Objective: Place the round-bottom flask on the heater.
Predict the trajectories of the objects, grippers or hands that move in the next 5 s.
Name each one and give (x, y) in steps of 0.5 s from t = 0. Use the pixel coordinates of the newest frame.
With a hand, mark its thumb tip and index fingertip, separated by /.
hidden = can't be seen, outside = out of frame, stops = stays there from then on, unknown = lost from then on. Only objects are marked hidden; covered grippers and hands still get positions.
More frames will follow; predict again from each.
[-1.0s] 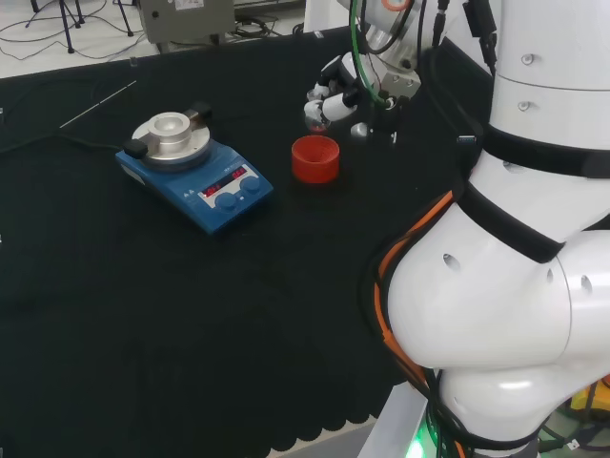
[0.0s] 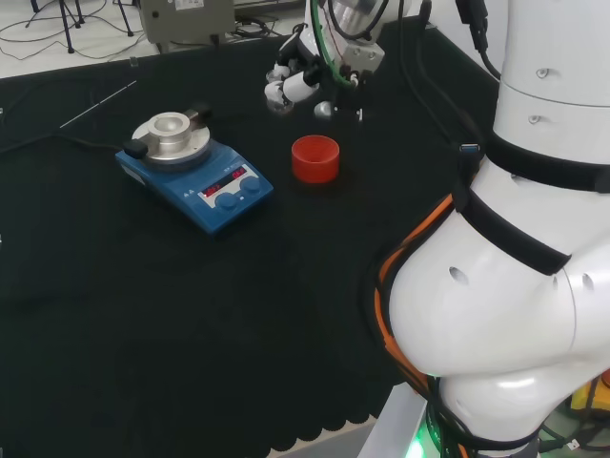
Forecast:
clear round-bottom glass flask: (280, 97) (250, 84) (218, 83) (189, 90) (180, 94) (170, 96) (168, 101) (166, 107) (166, 110) (168, 112) (169, 114)
five-fingered robot hand: (271, 92)/(272, 76) (240, 78)/(241, 63) (208, 77)/(208, 62) (180, 84)/(179, 69) (171, 87)/(169, 73) (162, 89)/(160, 75) (159, 95)/(157, 81) (157, 101)/(155, 86) (157, 103)/(155, 90) (159, 106)/(157, 92) (161, 109)/(159, 95)

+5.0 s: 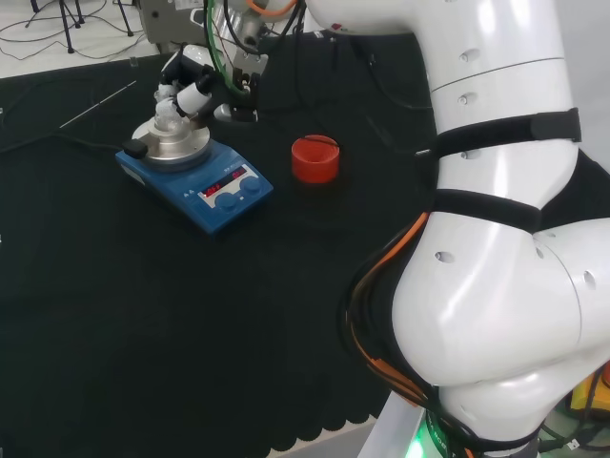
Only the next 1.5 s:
five-fingered robot hand: (161, 109)/(159, 95) (158, 109)/(156, 94) (157, 104)/(157, 78) (156, 98)/(157, 62)

